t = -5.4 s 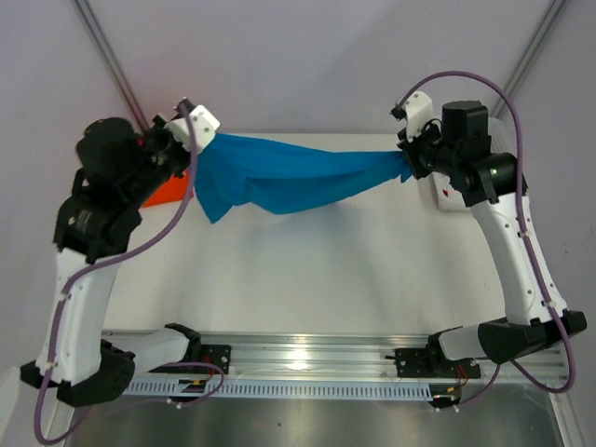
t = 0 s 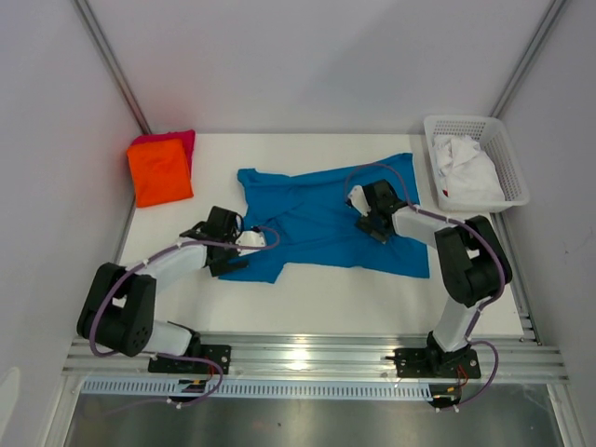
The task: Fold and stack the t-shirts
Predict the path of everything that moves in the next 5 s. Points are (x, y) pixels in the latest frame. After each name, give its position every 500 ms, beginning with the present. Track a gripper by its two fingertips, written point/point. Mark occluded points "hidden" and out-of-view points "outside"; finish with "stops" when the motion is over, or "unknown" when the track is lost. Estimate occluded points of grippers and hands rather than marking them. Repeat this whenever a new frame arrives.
blue t-shirt: (332, 220) (331, 220) (330, 220) (328, 220) (327, 220) (326, 220) (324, 220) (323, 220) stops
robot's left gripper: (212, 236)/(220, 265) (208, 236)/(219, 266) (268, 284)/(262, 317) (269, 279)/(264, 308) (255, 253)/(252, 280) (259, 242)/(257, 268) (260, 248)/(260, 248) (257, 242)/(257, 242) (255, 239)/(255, 239) stops
robot's right gripper: (387, 233)/(401, 212) (391, 246)/(407, 223) (389, 246)/(405, 223) (391, 247)/(408, 225) (394, 248)/(411, 226) (395, 250)/(412, 229) (396, 255)/(414, 234) (404, 308)/(411, 278) (430, 295)/(436, 267) (431, 274)/(437, 252) (426, 258)/(426, 258)

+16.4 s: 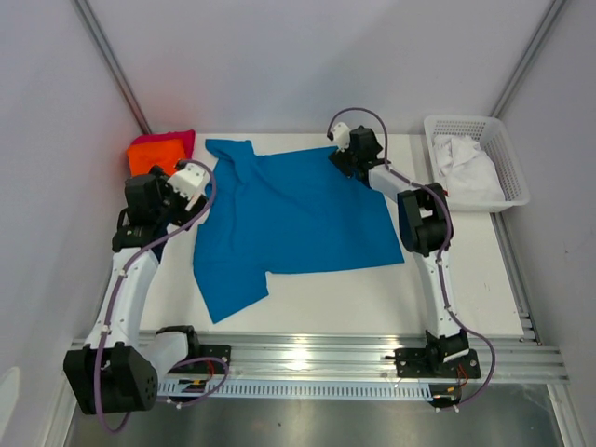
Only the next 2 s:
blue t-shirt: (289, 220) (308, 213) (323, 209) stops
robot's left gripper: (161, 188)/(191, 207) (162, 195)/(193, 213) (165, 197)/(194, 215) (240, 221)/(254, 250) (259, 212)/(265, 241)
robot's right gripper: (349, 165)/(368, 147) (369, 166)/(383, 146) (403, 170)/(419, 151) (384, 179)/(404, 160) (381, 182)/(404, 163)

